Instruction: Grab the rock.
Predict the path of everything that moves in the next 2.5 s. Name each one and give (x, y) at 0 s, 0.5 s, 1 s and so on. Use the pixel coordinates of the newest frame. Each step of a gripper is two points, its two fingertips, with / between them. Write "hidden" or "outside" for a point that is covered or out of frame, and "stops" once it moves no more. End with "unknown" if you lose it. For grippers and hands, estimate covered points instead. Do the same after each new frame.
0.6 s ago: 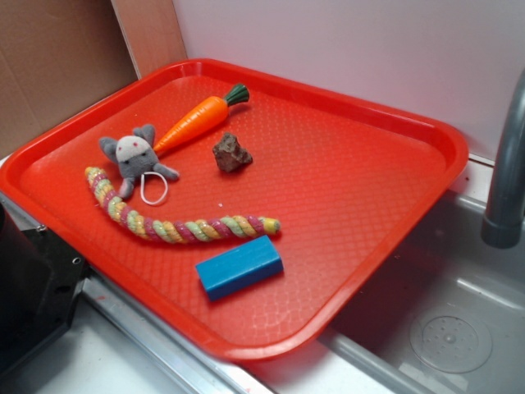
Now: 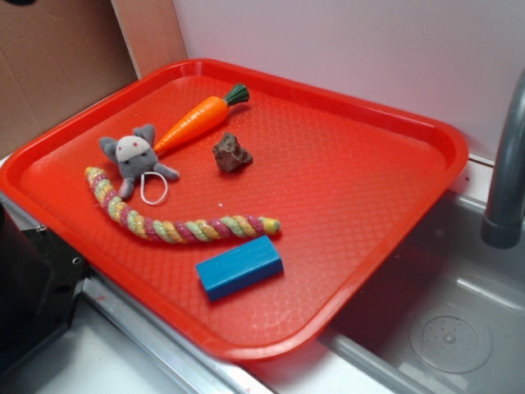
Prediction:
robot's right gripper: outside (72, 10)/(96, 32) (168, 61)/(181, 91) (210, 108)/(218, 141) (224, 139)/(232, 176) (224, 148)/(230, 175)

